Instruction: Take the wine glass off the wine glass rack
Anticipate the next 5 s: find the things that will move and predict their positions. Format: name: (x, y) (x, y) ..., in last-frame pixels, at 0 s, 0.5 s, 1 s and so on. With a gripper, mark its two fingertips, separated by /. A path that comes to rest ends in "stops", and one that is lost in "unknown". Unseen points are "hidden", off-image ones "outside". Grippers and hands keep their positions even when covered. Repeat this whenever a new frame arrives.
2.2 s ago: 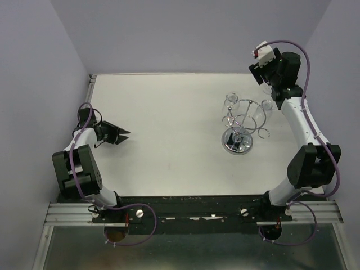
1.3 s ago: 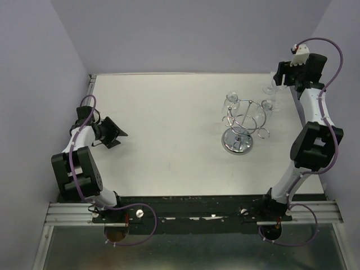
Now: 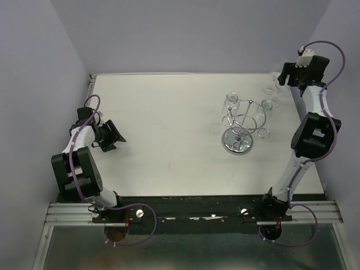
short-stemmed clear wine glass: (231, 105) (231, 105) (231, 105) (231, 105) (231, 105) hidden hidden (236, 101) stops
robot's left gripper: (117, 147)/(125, 140) (117, 145)/(125, 138) (127, 115)/(137, 112) (185, 108)/(194, 118) (214, 112)/(219, 128) (219, 111)/(223, 127) (215, 102)/(220, 119) (212, 98)/(218, 114) (205, 97)/(212, 113) (197, 102)/(205, 118) (188, 107)/(196, 122)
robot's right gripper: (278, 78)/(293, 78) (283, 74)/(302, 74) (292, 79)/(313, 81) (277, 114)/(290, 110) (272, 129)/(280, 126) (263, 132)/(270, 129) (259, 134)/(266, 132) (257, 136)/(263, 133) (260, 131)/(268, 129) (276, 109)/(286, 108) (283, 118)/(298, 113)

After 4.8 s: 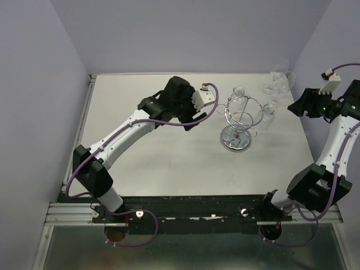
short-stemmed clear wine glass: (266, 116) (266, 116) (266, 116) (266, 116) (266, 116) (267, 115) (270, 114) (274, 112) (279, 108) (285, 92) (274, 75)
robot's left gripper: (191, 108)/(198, 124) (186, 108)/(194, 123) (186, 112)/(194, 126) (185, 111)/(193, 125) (184, 111)/(192, 125) (184, 111)/(192, 125) (184, 112)/(192, 125) (184, 111)/(193, 125) (186, 110)/(195, 124) stops
robot's right gripper: (288, 107)/(302, 107) (272, 130)/(286, 118) (269, 130)/(280, 117) (263, 127)/(271, 112) (261, 126)/(268, 112) (261, 124)/(266, 113) (264, 119)/(270, 109) (270, 120)/(276, 110) (275, 116)/(283, 106) (283, 103)/(293, 93) (267, 81)/(279, 73)

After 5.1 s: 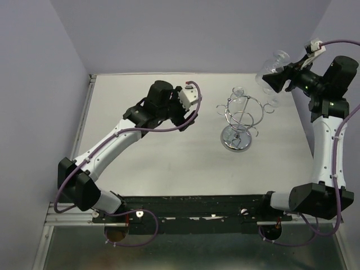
short-stemmed clear wine glass: (272, 72) (236, 67) (224, 75) (222, 78) (224, 79) (223, 72) (202, 65) (187, 85) (183, 121) (185, 113) (165, 94)
robot's left gripper: (186, 107)/(195, 122) (174, 91)/(186, 107) (195, 79)/(206, 93) (205, 74)/(212, 86) (215, 80)/(215, 80) (218, 75)/(218, 75) (190, 54)/(190, 54) (178, 91)/(178, 91) (182, 116)/(182, 116) (186, 109)/(186, 109) (161, 87)/(161, 87)
robot's right gripper: (263, 76)/(275, 69) (231, 70)/(237, 71) (221, 75)/(225, 81) (219, 78)/(223, 85) (219, 78)/(222, 85) (218, 77)/(222, 86) (223, 80)/(228, 85) (236, 86)/(251, 73) (237, 97)/(253, 84) (238, 102)/(254, 88) (238, 104)/(255, 91)

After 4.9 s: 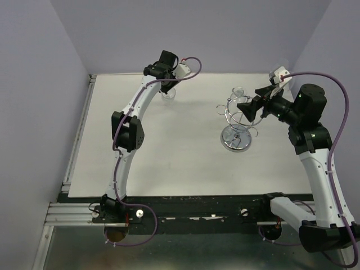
short-stemmed clear wine glass: (168, 95) (152, 91) (149, 91) (148, 91) (148, 91) hidden (148, 91) stops
short-stemmed clear wine glass: (237, 100) (237, 100) (237, 100) (237, 100) (237, 100) (237, 100) (237, 100) (232, 103) (230, 105) stops
robot's left gripper: (165, 90)/(165, 90) (148, 85)/(148, 85) (143, 86)/(144, 87) (139, 78)/(147, 82) (132, 48)/(146, 54) (194, 78)/(201, 87) (210, 99)/(213, 104) (220, 110)/(222, 116) (220, 116)/(223, 125) (194, 114)/(199, 131) (210, 102)/(214, 118)
robot's right gripper: (238, 104)/(255, 91) (237, 104)/(254, 92) (236, 104)/(252, 93) (236, 103)/(251, 93) (250, 94)/(272, 87) (288, 108)/(291, 109) (273, 120)/(273, 120) (270, 114)/(270, 114) (269, 108)/(269, 108) (278, 112)/(279, 112) (274, 118)/(276, 118)

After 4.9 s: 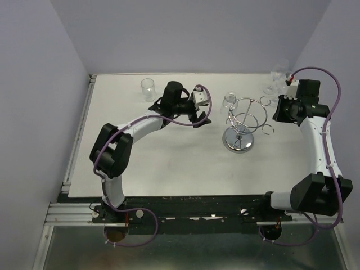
short-stemmed clear wine glass: (228, 105) (228, 105) (228, 105) (228, 104) (228, 102) (228, 101) (223, 94) (201, 93) (188, 92) (181, 107) (183, 115)
robot's left gripper: (208, 105)/(212, 121) (218, 97)/(222, 112) (230, 98)/(234, 113) (230, 100)/(234, 111) (229, 99)/(233, 110) (229, 98)/(233, 109) (222, 90)/(228, 99) (200, 100)/(208, 107) (188, 90)/(196, 97) (183, 105)/(188, 111) (185, 120)/(189, 122)
robot's right gripper: (274, 117)/(276, 118) (273, 123)/(275, 123) (272, 125)/(274, 125) (271, 128)/(274, 128) (271, 127)/(274, 127) (271, 128)/(274, 128) (271, 129)/(273, 129) (273, 124)/(277, 124) (288, 96)/(295, 95) (234, 100)/(241, 87) (196, 113)/(198, 105)

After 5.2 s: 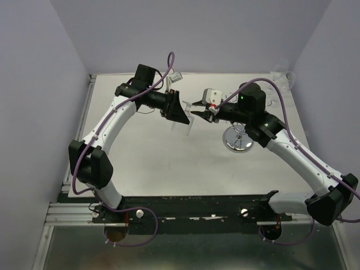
short-stemmed clear wine glass: (183, 119) (183, 118) (181, 118) (180, 119) (183, 120) (182, 121) (183, 121) (181, 123) (180, 126) (155, 118) (135, 96)
robot's left gripper: (186, 119)/(190, 121) (186, 118)/(189, 120) (185, 118)/(188, 120) (176, 115)/(183, 122) (160, 112)/(167, 126) (167, 113)/(170, 122) (174, 116)/(175, 120) (177, 118)/(177, 118) (172, 123)/(172, 123) (153, 115)/(153, 115) (131, 87)/(131, 87)
robot's right gripper: (190, 112)/(192, 104) (185, 105)/(188, 99) (185, 102)/(185, 102) (188, 104)/(188, 104) (193, 106)/(193, 106) (191, 108)/(191, 108) (191, 109)/(191, 109) (187, 112)/(195, 107) (191, 107)/(202, 101) (208, 102)/(219, 83) (211, 110)/(222, 91)

